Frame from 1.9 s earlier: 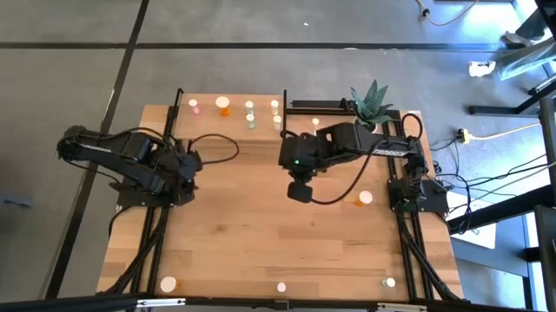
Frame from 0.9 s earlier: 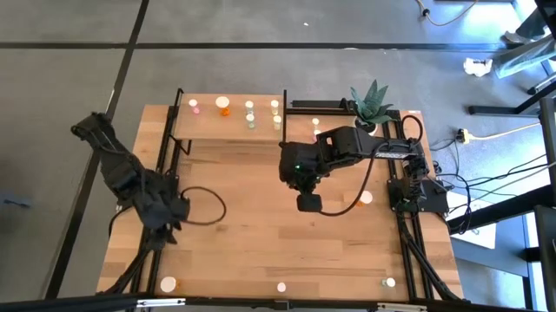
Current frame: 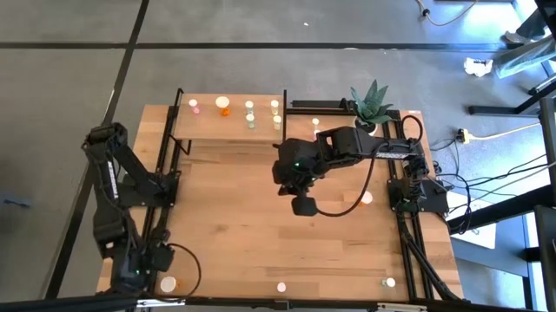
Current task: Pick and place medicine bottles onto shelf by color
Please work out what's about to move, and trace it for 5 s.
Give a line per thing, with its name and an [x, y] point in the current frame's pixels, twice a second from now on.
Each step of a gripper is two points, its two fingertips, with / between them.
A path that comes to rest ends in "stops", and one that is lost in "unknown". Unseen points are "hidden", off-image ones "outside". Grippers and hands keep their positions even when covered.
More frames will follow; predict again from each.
robot's left gripper: [163, 264]/[156, 279] [172, 261]/[166, 276] [172, 258]/[168, 273] [176, 257]/[170, 277] [175, 267]/[169, 290] [171, 274]/[167, 297] [171, 272]/[168, 295] [170, 268]/[168, 291] [169, 264]/[168, 286] stops

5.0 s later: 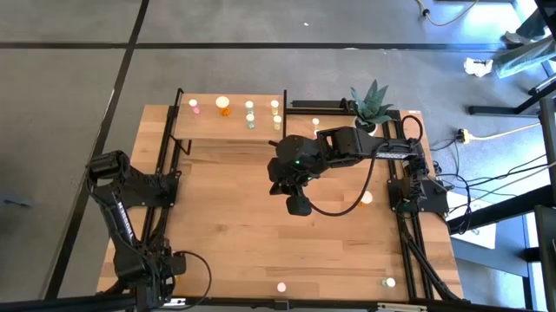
orange medicine bottle with white cap: hidden hidden hidden hidden hidden hidden hidden [191, 203] [196, 182] [213, 149] hidden
robot's left gripper: [170, 262]/[170, 283] [171, 263]/[172, 285] [172, 265]/[173, 283] [172, 267]/[172, 278] [175, 263]/[176, 275] [180, 251]/[183, 262] [191, 230]/[195, 240] [188, 194]/[193, 203] [192, 176]/[197, 185] [209, 147]/[214, 157] [217, 128]/[220, 138]
robot's right gripper: [271, 194]/[271, 193] [271, 194]/[271, 193] [271, 194]/[271, 193] [271, 194]/[270, 193] [271, 194]/[271, 193] [271, 194]/[271, 193] [269, 194]/[269, 193] [260, 166]/[260, 165] [262, 147]/[263, 146] stops

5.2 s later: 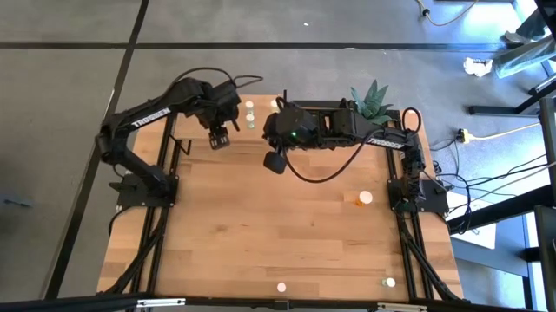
robot's left gripper: [219, 125]/[222, 135] [221, 119]/[224, 129] [221, 117]/[224, 126] [222, 118]/[225, 127] [222, 115]/[225, 125] [222, 114]/[225, 126] [220, 110]/[224, 126] [220, 104]/[224, 122] [214, 123]/[218, 140] [219, 122]/[222, 139] [220, 126]/[223, 143]

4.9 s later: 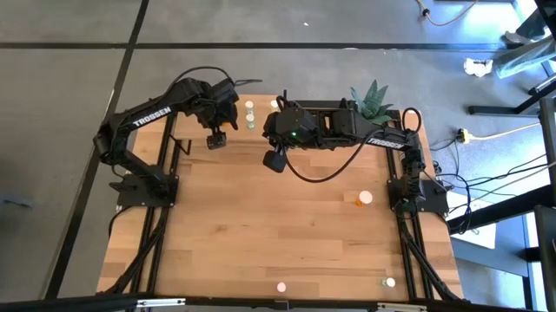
robot's left gripper: [219, 123]/[222, 140] [237, 128]/[237, 146] [247, 132]/[247, 149] [251, 129]/[251, 146] [250, 126]/[250, 143] [250, 123]/[250, 140] [248, 120]/[249, 138] [250, 127]/[251, 145] [237, 121]/[242, 138] [224, 121]/[230, 139] [215, 120]/[221, 137]
robot's right gripper: [264, 135]/[264, 134] [264, 135]/[264, 134] [264, 135]/[264, 134] [264, 135]/[264, 134] [264, 135]/[264, 134] [264, 135]/[264, 134] [264, 135]/[264, 134] [264, 135]/[264, 134] [263, 135]/[264, 134] [261, 135]/[262, 134] [271, 147]/[271, 146]

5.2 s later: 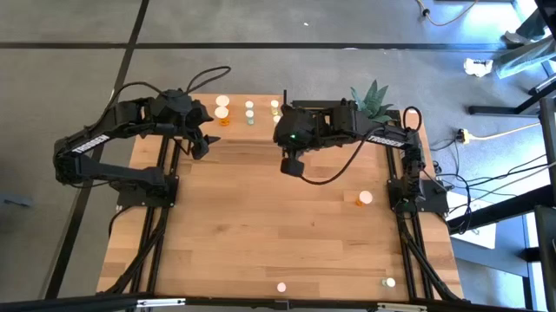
robot's left gripper: [213, 121]/[220, 138] [213, 121]/[219, 138] [213, 121]/[219, 138] [213, 121]/[219, 138] [213, 121]/[219, 138] [213, 121]/[219, 138] [213, 121]/[219, 138] [213, 121]/[219, 138] [210, 123]/[217, 140] [207, 126]/[214, 143] [210, 132]/[215, 149]
robot's right gripper: [282, 144]/[282, 144] [287, 143]/[289, 135] [279, 145]/[279, 135] [279, 137]/[279, 128] [277, 134]/[278, 125] [276, 136]/[276, 127] [276, 133]/[276, 124] [276, 139]/[277, 130] [280, 139]/[280, 130] [298, 150]/[299, 140] [302, 166]/[305, 155]

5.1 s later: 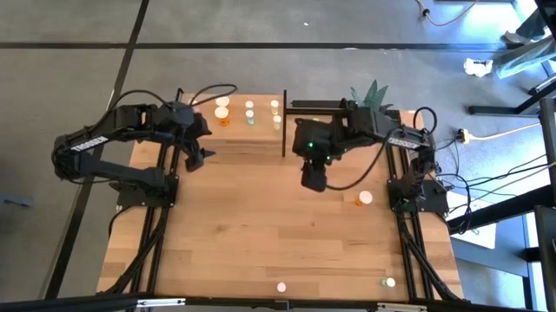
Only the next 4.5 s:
robot's left gripper: [211, 135]/[215, 153] [225, 158]/[221, 179] [255, 198]/[250, 220] [268, 238]/[263, 259] [269, 242]/[261, 262] [273, 252]/[263, 271] [286, 267]/[274, 286] [284, 272]/[274, 290] [285, 271]/[277, 291] [286, 275]/[278, 295]
robot's right gripper: [302, 170]/[305, 160] [305, 179]/[308, 167] [315, 172]/[316, 159] [316, 175]/[316, 162] [319, 187]/[316, 174] stops

